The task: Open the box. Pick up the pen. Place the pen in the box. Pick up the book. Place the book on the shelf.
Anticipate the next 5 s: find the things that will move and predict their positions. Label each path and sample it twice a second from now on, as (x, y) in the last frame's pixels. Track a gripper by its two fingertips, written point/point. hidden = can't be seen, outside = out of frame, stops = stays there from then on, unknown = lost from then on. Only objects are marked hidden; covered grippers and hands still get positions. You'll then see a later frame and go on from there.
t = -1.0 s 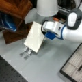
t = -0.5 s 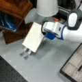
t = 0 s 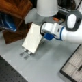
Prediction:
cream-colored book: (33, 38) (33, 38) (32, 36) (32, 32) (32, 27) (32, 20) (31, 13) (31, 8) (28, 3) (25, 2) (24, 2)
gripper: (43, 31)/(43, 31) (42, 30)/(42, 30) (40, 29)/(41, 29) (42, 25)/(42, 26) (43, 20)/(43, 21) (43, 15)/(44, 16) (43, 4)/(44, 5) outside outside outside outside

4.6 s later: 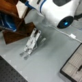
cream-colored book: (25, 2) (23, 2) (22, 2) (22, 2) (22, 2) (24, 3) (25, 4) (26, 4) stops
gripper: outside outside outside outside outside outside outside outside outside (50, 3)/(63, 10) (47, 17)/(62, 23)

